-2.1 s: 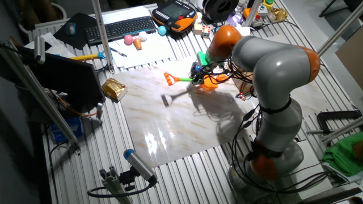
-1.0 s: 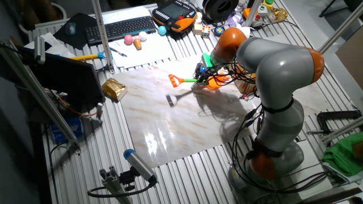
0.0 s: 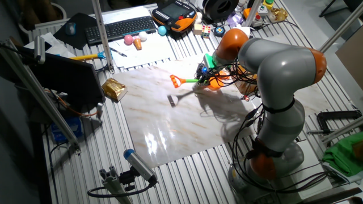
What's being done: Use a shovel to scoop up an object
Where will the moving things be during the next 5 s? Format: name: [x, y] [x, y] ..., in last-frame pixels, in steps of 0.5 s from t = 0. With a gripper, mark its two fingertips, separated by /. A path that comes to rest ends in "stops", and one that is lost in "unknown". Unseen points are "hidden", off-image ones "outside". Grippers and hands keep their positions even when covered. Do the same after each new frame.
orange and green toy shovel: [202, 82] [202, 82] [202, 82] [202, 81] [203, 81] [203, 81] [203, 81] [205, 81] [207, 79] [209, 78] [210, 77]
robot gripper: [200, 83]/[200, 79] [200, 83]/[200, 79] [200, 83]/[200, 79] [200, 83]/[199, 79] [200, 83]/[199, 79] [200, 83]/[200, 79] [201, 83]/[200, 79] [202, 83]/[202, 78] [205, 81]/[204, 77] [207, 80]/[206, 76] [208, 80]/[207, 76]

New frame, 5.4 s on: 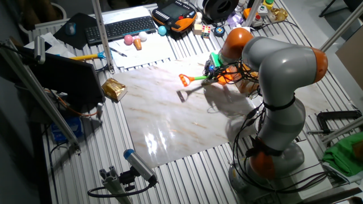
orange and green toy shovel: [211, 77] [207, 78] [202, 79] [200, 79] [199, 78] [199, 78] [196, 79] [195, 80] [195, 81] stops
robot gripper: [209, 80]/[209, 75] [206, 81]/[205, 76] [203, 81]/[201, 76] [202, 81]/[200, 76] [201, 80]/[200, 76] [201, 80]/[199, 75] [199, 81]/[197, 76] [198, 81]/[196, 77] stops

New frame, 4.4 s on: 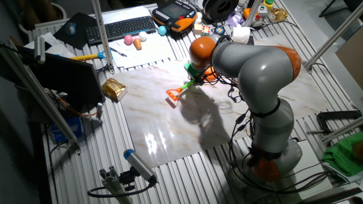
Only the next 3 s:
robot gripper: [198, 83]/[196, 79] [198, 83]/[195, 79] [197, 84]/[195, 80] [199, 85]/[194, 78] [202, 83]/[197, 75] [207, 80]/[202, 72] [210, 80]/[205, 72]

